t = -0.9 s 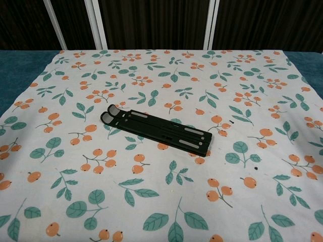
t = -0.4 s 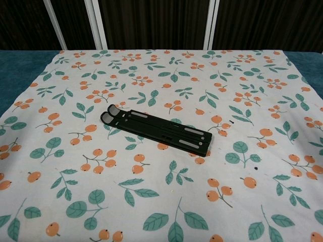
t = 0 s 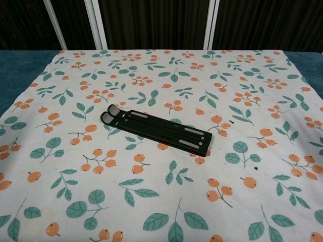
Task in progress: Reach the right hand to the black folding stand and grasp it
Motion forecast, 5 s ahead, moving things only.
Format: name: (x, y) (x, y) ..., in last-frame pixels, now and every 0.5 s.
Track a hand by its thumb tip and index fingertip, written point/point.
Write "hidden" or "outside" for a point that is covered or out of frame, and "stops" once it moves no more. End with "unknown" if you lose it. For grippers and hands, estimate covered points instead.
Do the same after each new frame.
black folding stand: (157, 130) (157, 130) (157, 130) (157, 130) (157, 130) (157, 130) (157, 130) (157, 129) (157, 129) (165, 110) (170, 99)
right robot hand: outside (322, 118)/(314, 63) (257, 121)/(243, 66) (213, 135)/(201, 84) (181, 142)/(174, 93) (168, 146)/(164, 100) (164, 147)/(161, 110) (164, 145)/(160, 118) (165, 144)/(161, 119) (174, 124)/(170, 101) (179, 112)/(175, 90)

